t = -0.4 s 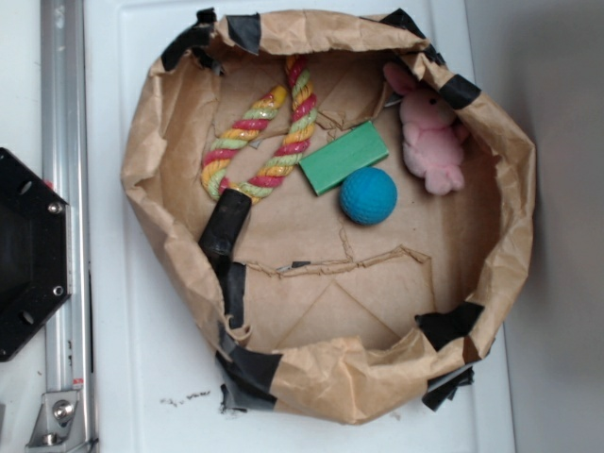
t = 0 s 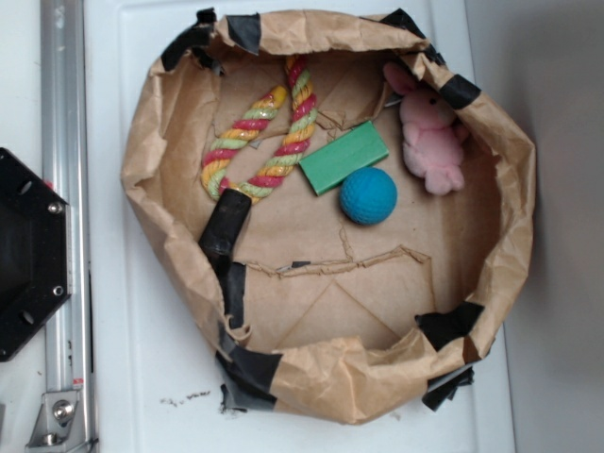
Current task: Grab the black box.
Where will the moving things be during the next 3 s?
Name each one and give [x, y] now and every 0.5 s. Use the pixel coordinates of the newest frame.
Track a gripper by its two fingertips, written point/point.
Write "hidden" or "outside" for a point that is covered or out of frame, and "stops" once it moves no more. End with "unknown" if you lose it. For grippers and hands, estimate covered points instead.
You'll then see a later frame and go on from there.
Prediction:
black box: [225, 224] hidden hidden hidden hidden hidden [296, 184]
robot gripper: outside outside outside [225, 264]/[234, 165] [229, 243]/[241, 170] [244, 220]/[254, 162] [266, 200]/[274, 142]

